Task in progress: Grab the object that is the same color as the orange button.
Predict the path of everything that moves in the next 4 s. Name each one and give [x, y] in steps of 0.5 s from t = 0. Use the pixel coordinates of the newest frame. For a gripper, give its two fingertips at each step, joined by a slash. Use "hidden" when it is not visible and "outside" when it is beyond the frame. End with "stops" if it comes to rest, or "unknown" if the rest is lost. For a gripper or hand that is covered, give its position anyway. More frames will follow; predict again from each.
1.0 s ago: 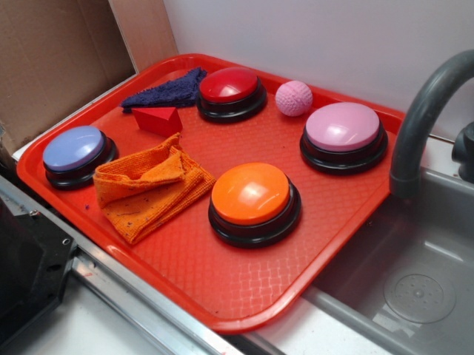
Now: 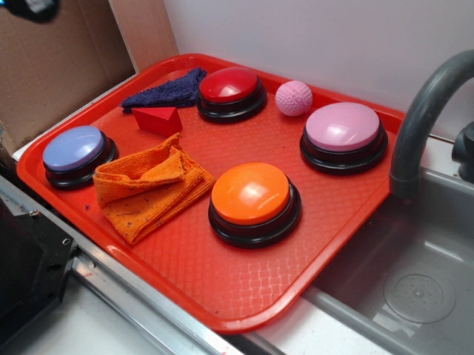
orange folded cloth: [150, 189] [150, 189] [150, 189] [151, 189] [151, 189] [152, 189] [150, 189] [146, 178] [142, 144]
robot's right gripper: outside/[45, 10] [102, 82]/[134, 108] [98, 131]/[122, 158] [112, 144]/[134, 173] [115, 142]/[138, 170] [130, 165]/[150, 198] [128, 185]/[146, 209] [129, 190]/[139, 203] [100, 101]/[106, 107]

